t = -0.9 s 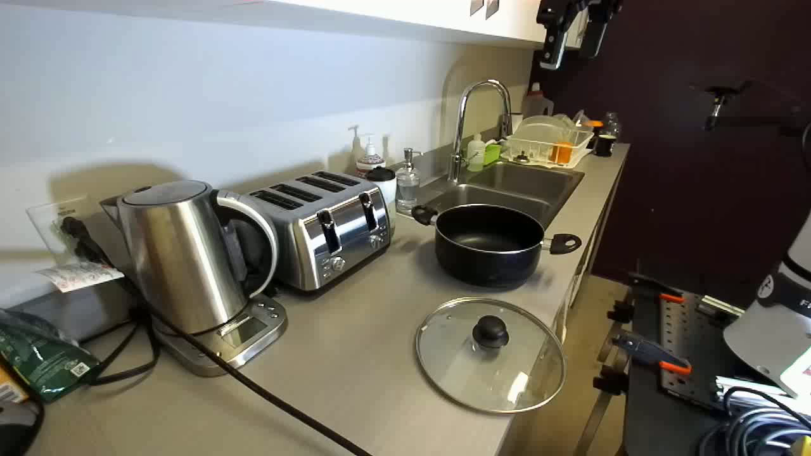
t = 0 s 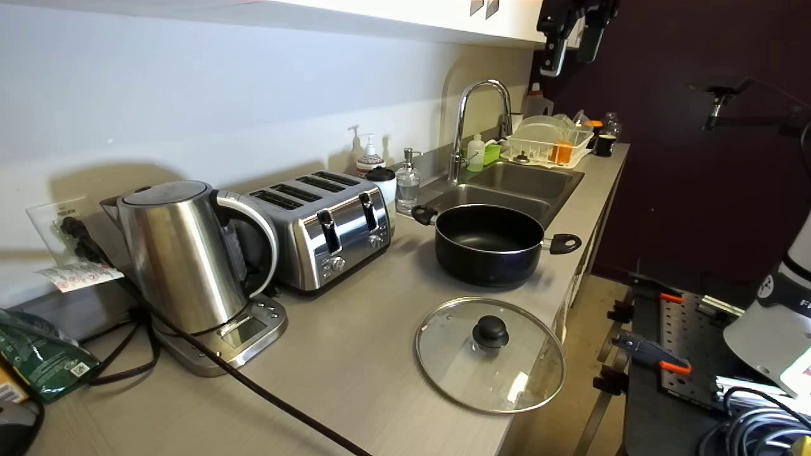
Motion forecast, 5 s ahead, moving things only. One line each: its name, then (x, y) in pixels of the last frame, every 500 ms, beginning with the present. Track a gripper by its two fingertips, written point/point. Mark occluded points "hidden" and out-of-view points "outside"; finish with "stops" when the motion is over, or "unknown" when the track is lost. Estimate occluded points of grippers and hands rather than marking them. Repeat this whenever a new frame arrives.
gripper: (581, 61)/(547, 75) (567, 97)/(551, 122) (553, 142)/(561, 176) (529, 183)/(555, 218) (508, 204)/(546, 232) (495, 228)/(539, 251) (479, 239)/(523, 258) (459, 253)/(505, 270) (462, 280)/(513, 294) (468, 298)/(519, 309) (472, 307)/(523, 317)

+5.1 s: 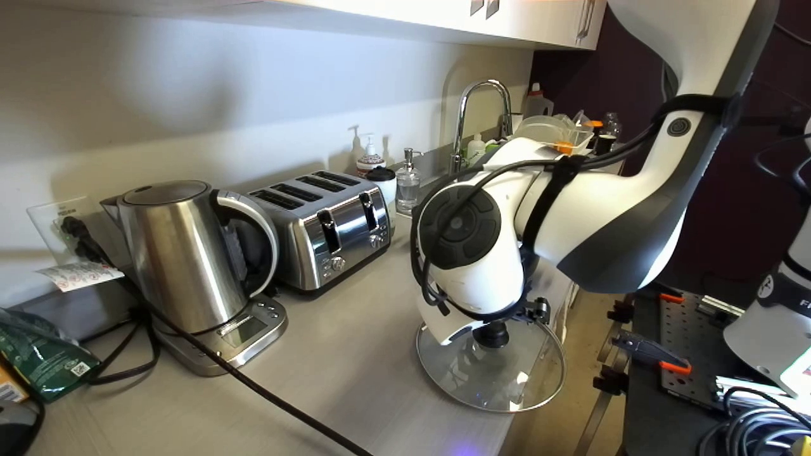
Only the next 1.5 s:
gripper: (473, 308)/(524, 318) (481, 313)/(515, 319) (496, 314)/(500, 315) (496, 314)/(500, 315)

